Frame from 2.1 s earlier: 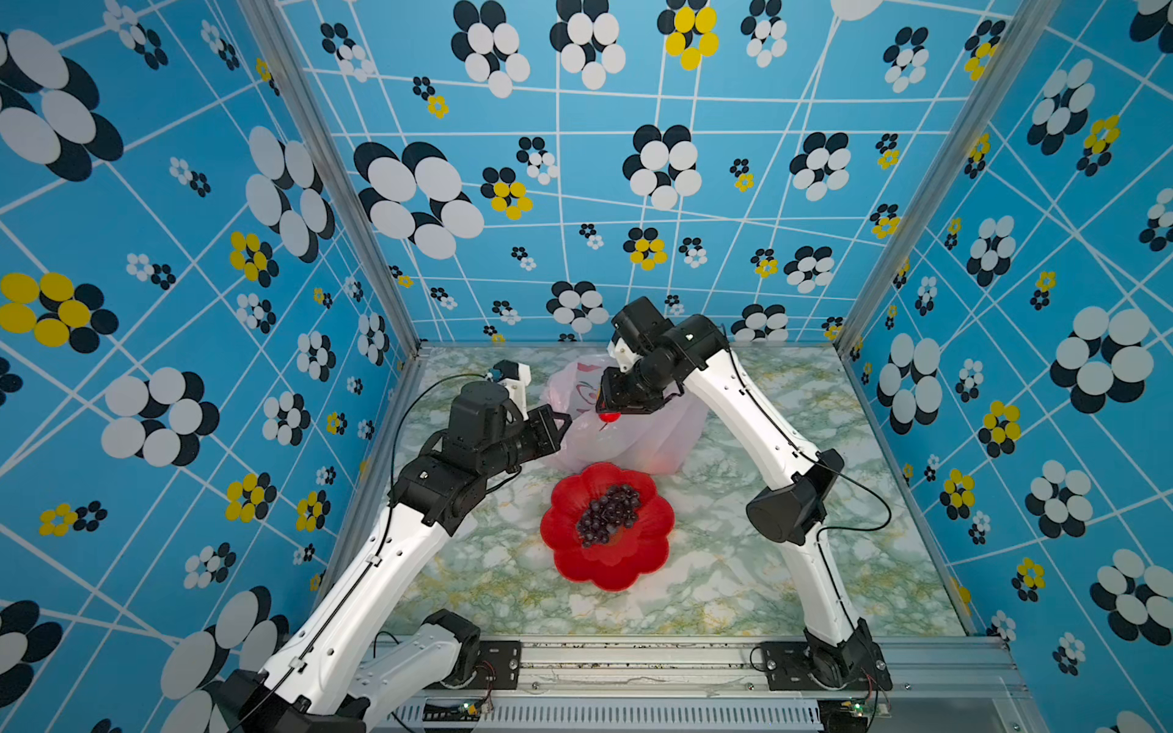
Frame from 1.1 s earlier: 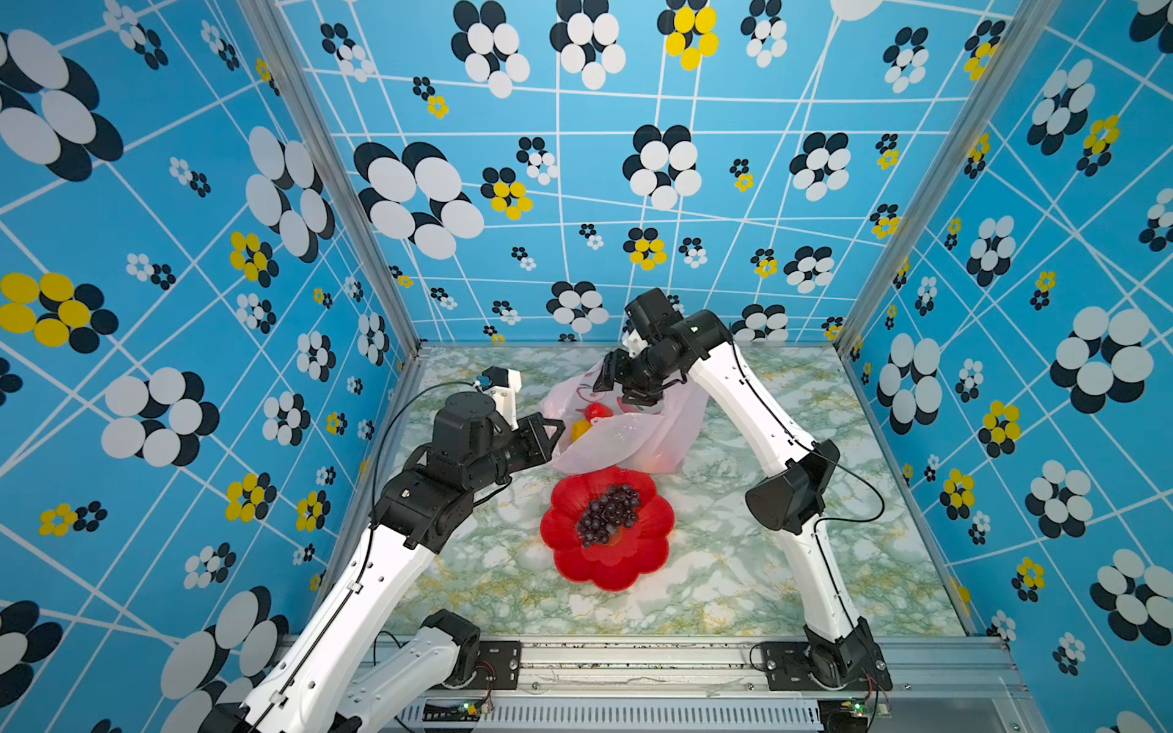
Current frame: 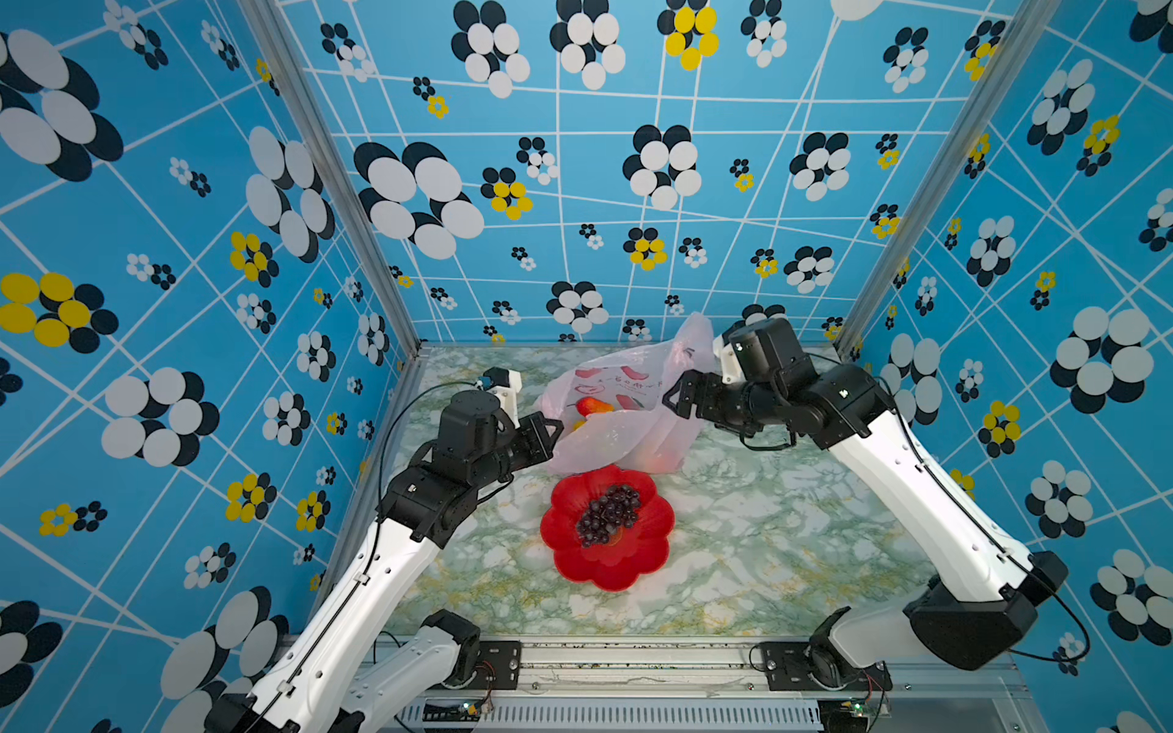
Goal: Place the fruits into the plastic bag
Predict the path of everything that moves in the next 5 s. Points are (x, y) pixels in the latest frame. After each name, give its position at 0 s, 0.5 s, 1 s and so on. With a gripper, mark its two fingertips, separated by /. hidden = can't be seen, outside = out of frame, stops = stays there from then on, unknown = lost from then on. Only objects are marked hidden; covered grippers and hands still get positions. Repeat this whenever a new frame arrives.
bunch of dark grapes: (609, 513) (609, 513) (609, 513) (609, 513) (609, 513) (604, 510) (599, 500) (593, 463) (585, 399) (587, 355) (591, 366)
robot's right gripper: (664, 397)/(707, 412) (680, 530)/(693, 479) (635, 542)/(616, 494) (614, 552)/(590, 513) (610, 543)/(587, 505) (596, 529)/(586, 509) (581, 514)/(580, 493) (571, 469)/(577, 450) (568, 391)/(578, 371) (566, 343)/(579, 323) (576, 351)/(589, 335)

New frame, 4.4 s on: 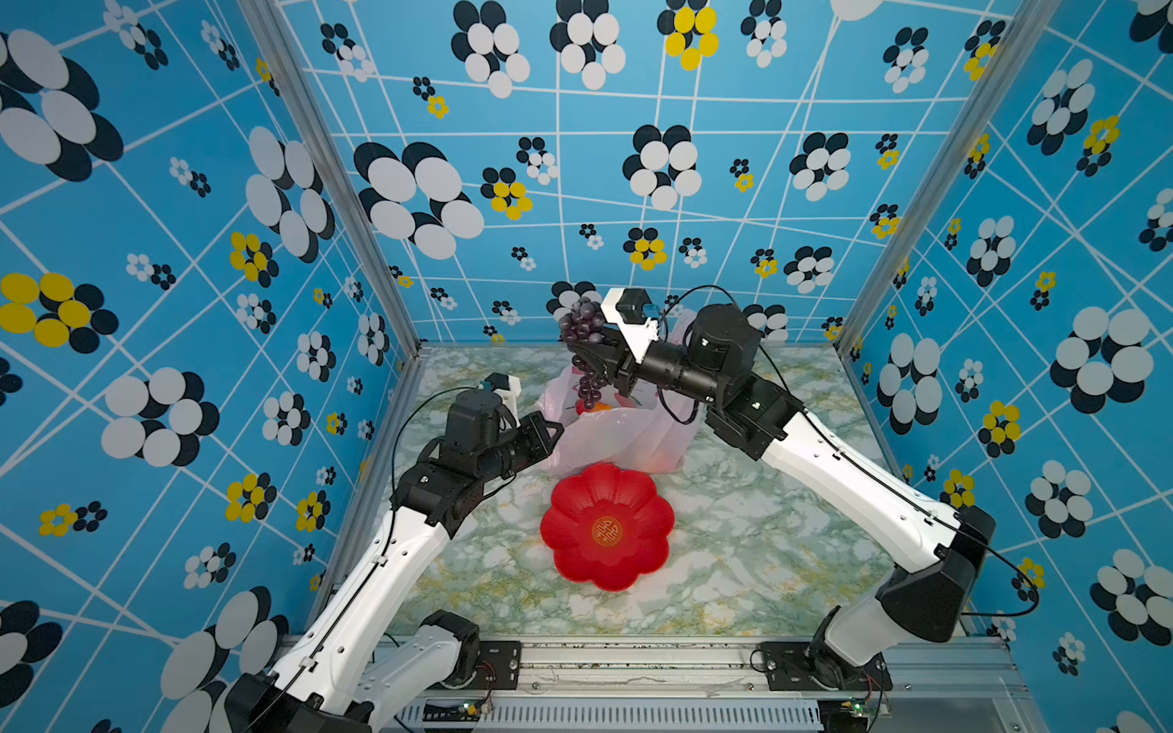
bunch of dark grapes: (586, 352) (590, 363) (593, 374) (600, 392) (603, 405) stops
robot's right gripper: (568, 343)/(581, 321) (573, 347)/(585, 330) (585, 374)/(597, 359) (595, 399)/(606, 384) (603, 408)/(616, 386) (600, 398)/(621, 373) (686, 296)/(718, 294) (660, 355)/(694, 358) (649, 346)/(678, 347) (630, 345)/(655, 344) (628, 341)/(659, 333)

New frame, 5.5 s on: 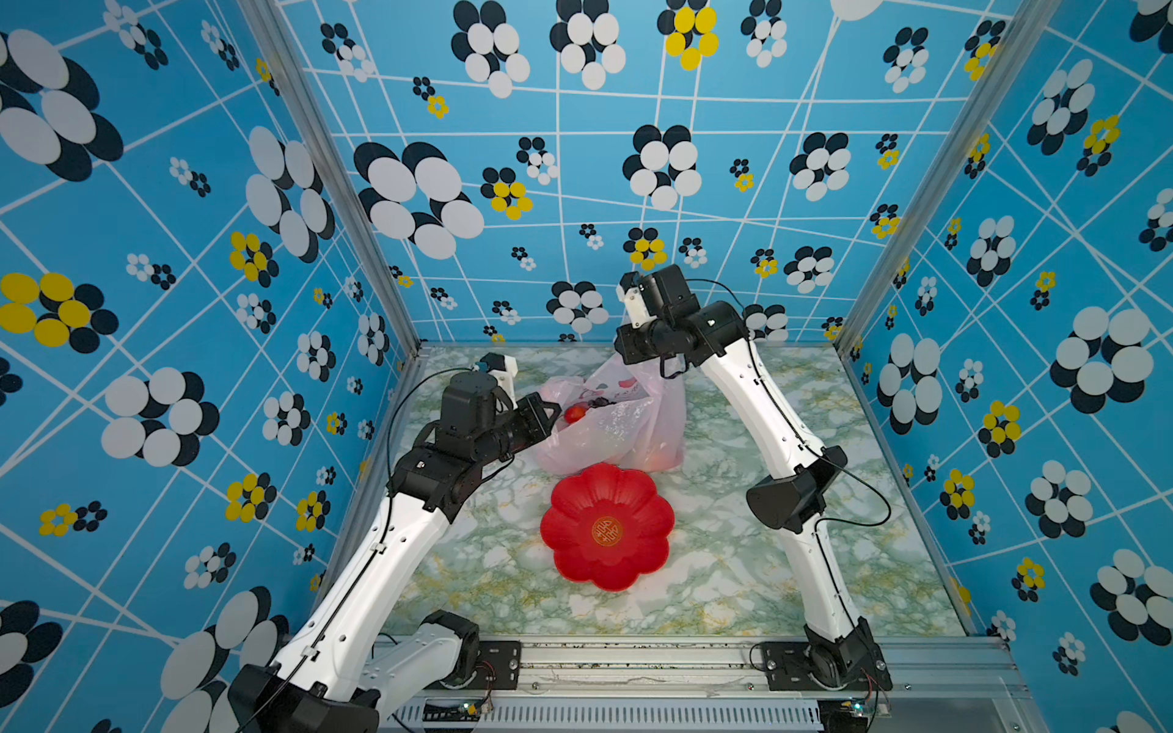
pink plastic bag: (618, 414) (615, 376) (621, 385) (628, 407) (624, 415) stops
robot's left gripper: (559, 406)/(559, 406) (559, 331)/(559, 331) (576, 313)/(577, 313) (553, 338)/(587, 318) (482, 368)/(525, 351) (438, 461)/(486, 442) (432, 463)/(480, 446) (433, 460)/(479, 444) (440, 451)/(485, 438) (450, 444)/(494, 437) (441, 450)/(484, 440)
robot's right gripper: (617, 345)/(629, 342) (661, 263)/(662, 263) (675, 267)/(676, 267) (669, 300)/(703, 307) (727, 345)/(777, 346) (763, 425)/(816, 427) (763, 440)/(811, 442) stops

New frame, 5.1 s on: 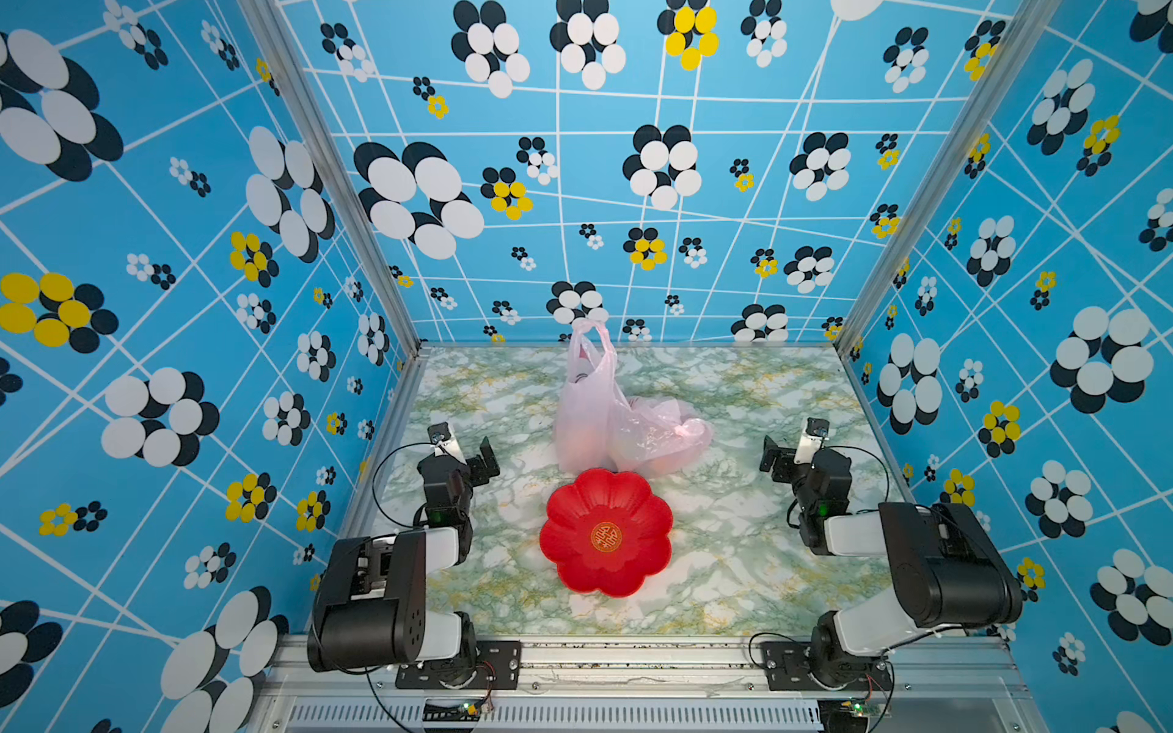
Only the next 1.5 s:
robot's left gripper: (442, 448)/(485, 438) (470, 439)/(512, 439) stops

